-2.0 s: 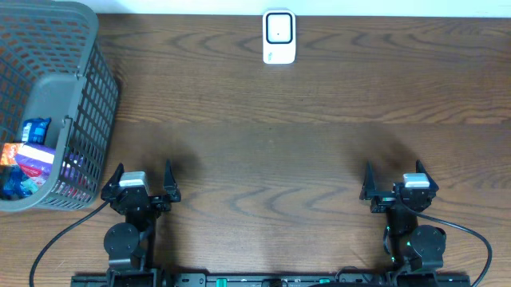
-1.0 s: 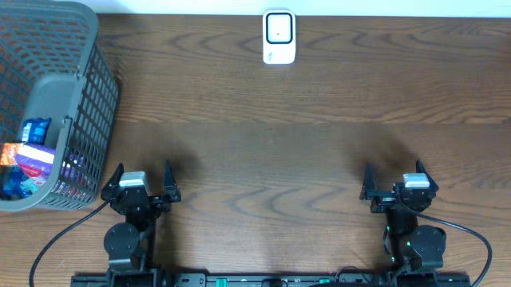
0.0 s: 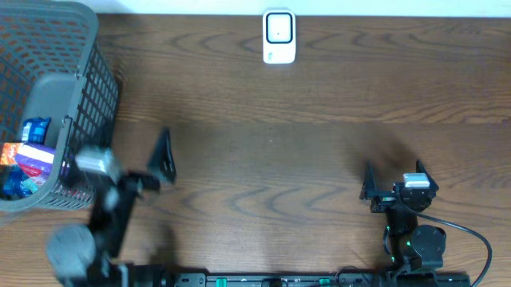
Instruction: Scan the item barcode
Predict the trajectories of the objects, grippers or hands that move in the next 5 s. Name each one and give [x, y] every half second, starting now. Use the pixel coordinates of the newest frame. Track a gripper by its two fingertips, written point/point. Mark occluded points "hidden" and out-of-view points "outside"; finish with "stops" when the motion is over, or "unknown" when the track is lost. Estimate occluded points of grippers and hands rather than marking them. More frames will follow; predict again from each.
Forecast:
purple and red packet: [35, 163] hidden [35, 160] [34, 146] [34, 133] [19, 79] [175, 40] [262, 70] [280, 82] [284, 88] [294, 91]
left gripper: [105, 124]/[166, 128] [84, 28]/[146, 33] outside outside outside [5, 66]/[4, 86] [161, 25]/[160, 45] [263, 60]/[269, 74] [285, 72]/[307, 96] [272, 64]/[288, 86] [264, 55]/[265, 79]

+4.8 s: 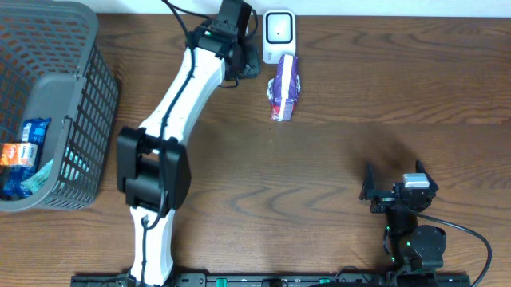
purple and red packet: [284, 88] [308, 95] [323, 100] [325, 101] [342, 116] [352, 122] stops
left gripper: [254, 49]/[255, 75] [279, 62]/[278, 86] [300, 76]/[298, 99] [311, 87]/[308, 110] [327, 97]/[322, 121] [325, 91]/[322, 113] [244, 33]/[246, 53] [127, 46]/[133, 59] [36, 116]/[48, 119] [38, 149]/[53, 149] [37, 154]/[53, 154]

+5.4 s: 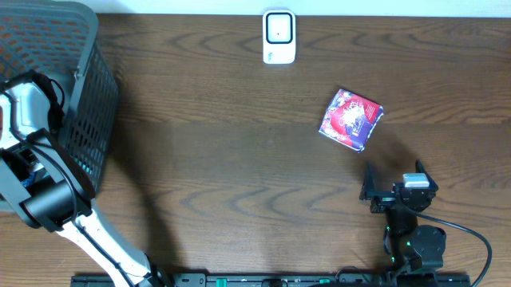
teal wipes packet: hidden hidden [59, 151] [114, 127] [206, 86] [282, 107] [295, 120] stops
left gripper: [37, 158]/[53, 158] [41, 163]/[52, 163] [47, 145]/[55, 145] [111, 108]/[116, 116] [214, 70]/[215, 91] [279, 91]/[293, 100] [282, 97]/[301, 98] [117, 29]/[129, 46] [52, 76]/[66, 88] [28, 131]/[45, 138] [21, 143]/[35, 151]

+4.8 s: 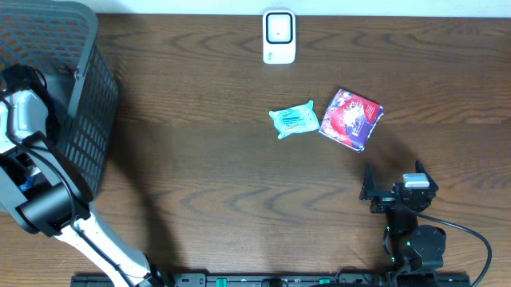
teal wipes packet: [295, 120] [295, 120] [295, 120] [295, 120] [295, 120] [298, 119] [307, 117] stops
small orange packet: hidden hidden hidden [259, 123] [259, 124] [264, 119] [276, 110] stops
left gripper: [20, 142]/[36, 151] [22, 143]/[34, 151] [53, 65]/[62, 81] [227, 62]/[225, 94] [268, 105]/[262, 125] [266, 109]/[262, 129] [267, 92]/[267, 115] [205, 62]/[206, 90] [59, 85]/[64, 110] [46, 108]/[57, 125] [32, 132]/[49, 139]

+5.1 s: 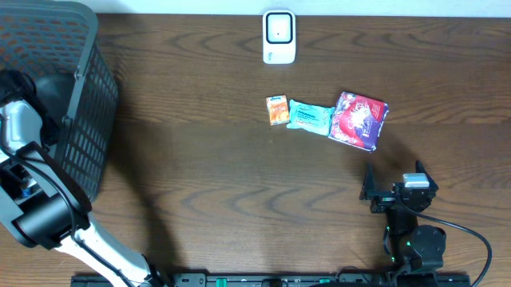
long blue cookie packet: [27, 157] [27, 157] [26, 146] [25, 91] [55, 54] [125, 78] [195, 102] [252, 121] [256, 120] stops
left gripper: [29, 137]/[48, 142] [28, 142]/[44, 146] [25, 136]/[40, 139] [21, 92]/[35, 87] [48, 55]/[62, 49] [120, 69]/[135, 65] [192, 83]/[208, 80] [250, 96]/[265, 96] [252, 103]/[260, 115] [255, 110]/[255, 134] [227, 102]/[231, 129]

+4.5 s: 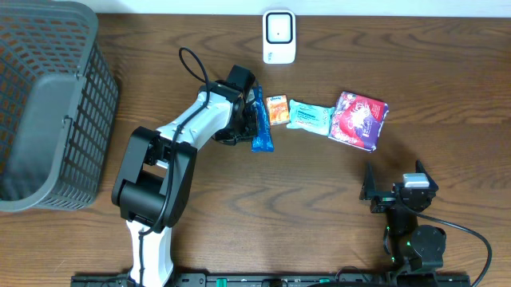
purple and red packet: [359, 121] [359, 121] [359, 121] [359, 121] [359, 121] [359, 121] [359, 121] [359, 121] [359, 121] [366, 119] [404, 112]
left gripper: [255, 110]/[255, 134] [227, 102]/[231, 129] [200, 94]/[207, 124] stops
right gripper: [368, 163]/[418, 160] [368, 163]/[418, 160] [368, 163]/[418, 160] [358, 167]/[407, 156] [343, 172]/[391, 149] [355, 156]/[385, 138] [366, 140]/[378, 126] [377, 124]/[371, 115] [370, 128]/[363, 120] [378, 125]/[375, 120] [396, 114]/[398, 109]

